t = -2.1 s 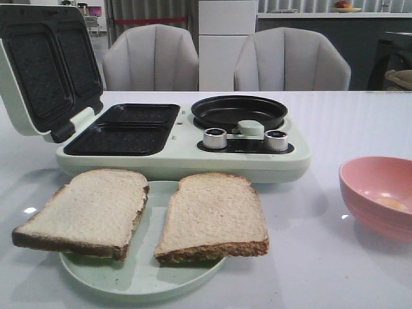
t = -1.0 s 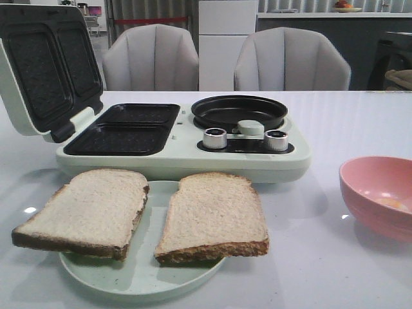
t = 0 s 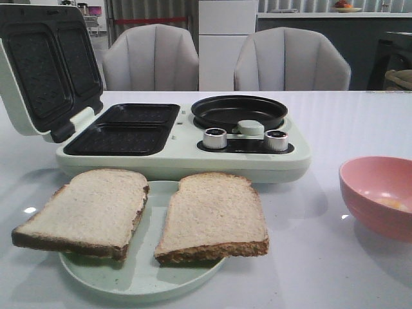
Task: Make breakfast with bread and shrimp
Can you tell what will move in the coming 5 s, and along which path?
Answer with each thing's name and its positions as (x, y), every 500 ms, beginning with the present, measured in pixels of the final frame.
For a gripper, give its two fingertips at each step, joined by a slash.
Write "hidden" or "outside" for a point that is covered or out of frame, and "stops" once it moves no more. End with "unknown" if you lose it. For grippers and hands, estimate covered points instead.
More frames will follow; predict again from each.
bread slice with dark crust: (87, 212) (87, 212) (87, 212) (87, 212) (87, 212) (87, 212) (87, 207) (91, 183) (114, 103) (137, 74) (146, 82)
robot's left gripper: outside outside outside outside (9, 187)/(3, 248) (61, 197)/(53, 251) (70, 206)/(64, 237) (56, 175)/(55, 194) (52, 67)/(56, 87) (111, 49)/(115, 62) (133, 59)/(137, 69)

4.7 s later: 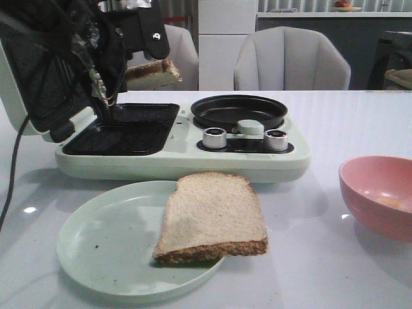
bread slice with dark crust: (147, 75) (145, 86) (144, 96) (142, 106) stops
bread slice with golden crust: (213, 218) (213, 218) (213, 218) (213, 218) (213, 218) (213, 218) (213, 218) (213, 218) (213, 218) (213, 218) (215, 193)
robot's left gripper: (123, 51)/(127, 64) (130, 66)/(134, 76) (127, 68)/(136, 95) (103, 43)/(114, 75) (18, 32)/(54, 65) outside outside outside stops
robot's right gripper: outside outside outside outside outside outside outside (256, 202)/(304, 224) (221, 200)/(262, 217) (225, 215)/(264, 228) (233, 214)/(252, 221)

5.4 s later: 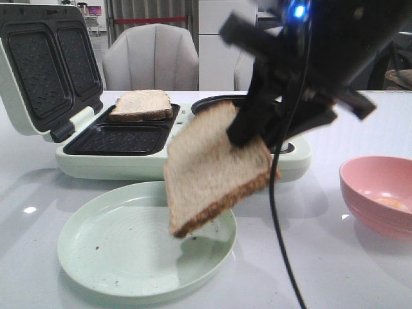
bread slice with golden crust: (217, 167) (175, 149) (132, 130) (120, 127) (122, 129) stops
robot's right gripper: (231, 140)/(250, 148) (177, 58)/(193, 69) (130, 88)/(144, 97) (124, 104)/(155, 122) (163, 26)/(201, 36) (307, 11)/(356, 9) outside stops

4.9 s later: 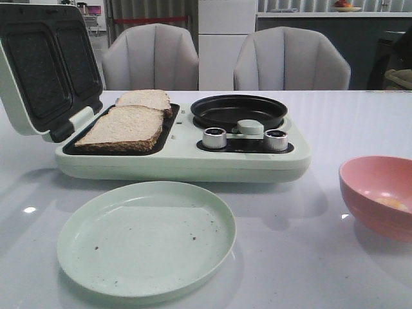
mint green sandwich maker lid: (49, 71) (49, 70) (93, 90) (122, 112) (122, 116) stops
robot's left gripper: outside outside (48, 17)/(53, 11) outside outside outside outside stops
robot's right gripper: (410, 49)/outside (410, 49)/outside (410, 49)/outside (410, 49)/outside (410, 49)/outside (410, 49)/outside (409, 48)/outside (401, 50)/outside outside outside outside

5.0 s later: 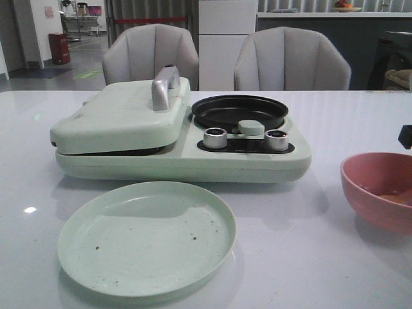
pink bowl: (388, 192) (381, 132) (310, 28) (282, 6) (264, 2) (259, 0) (289, 21) (367, 79) (390, 151) (391, 170) (390, 177)
shrimp: (391, 201) (382, 144) hidden hidden (254, 41) (219, 121) (214, 120) stops
shrimp: hidden (407, 145) hidden hidden (263, 25) (249, 72) (265, 119) stops

